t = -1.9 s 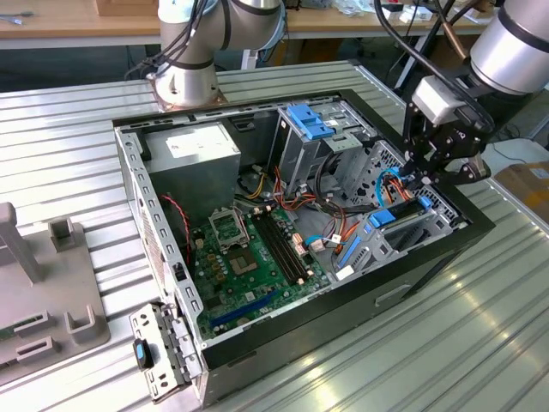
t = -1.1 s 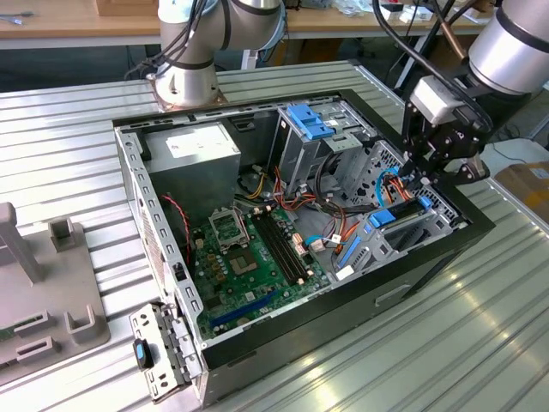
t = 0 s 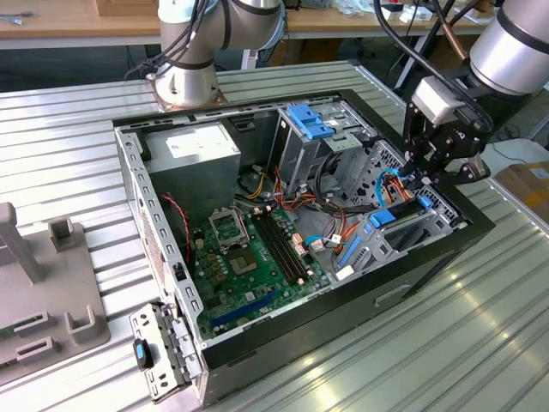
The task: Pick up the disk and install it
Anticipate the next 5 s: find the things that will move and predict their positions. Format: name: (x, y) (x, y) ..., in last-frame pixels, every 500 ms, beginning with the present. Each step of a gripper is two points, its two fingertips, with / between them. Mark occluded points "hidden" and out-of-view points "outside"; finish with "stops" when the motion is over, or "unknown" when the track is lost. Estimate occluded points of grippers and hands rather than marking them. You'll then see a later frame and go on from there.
robot gripper: (400, 173)/(409, 185) (401, 176)/(408, 183) (402, 179)/(407, 184) (402, 181)/(407, 186) (402, 183)/(407, 188) (402, 185)/(407, 190) (403, 186)/(407, 191) (404, 186)/(408, 192) (405, 188)/(409, 193) (404, 190)/(408, 195) (402, 192)/(407, 197)

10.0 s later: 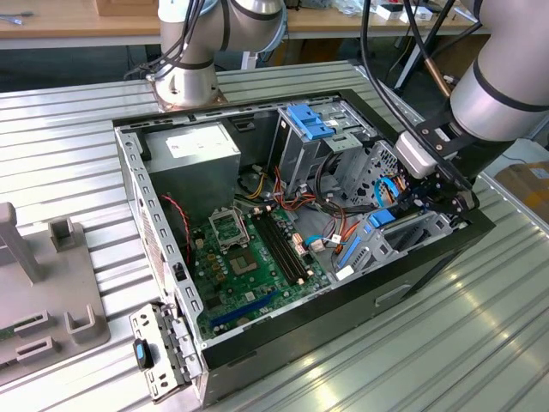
robot gripper: (397, 199)/(401, 204) (397, 199)/(401, 204) (396, 199)/(401, 204) (397, 199)/(401, 205) (397, 200)/(401, 205) (397, 200)/(401, 205) (397, 200)/(401, 205) (397, 197)/(405, 207) (404, 191)/(413, 201) (407, 187)/(416, 197) (408, 185)/(418, 195)

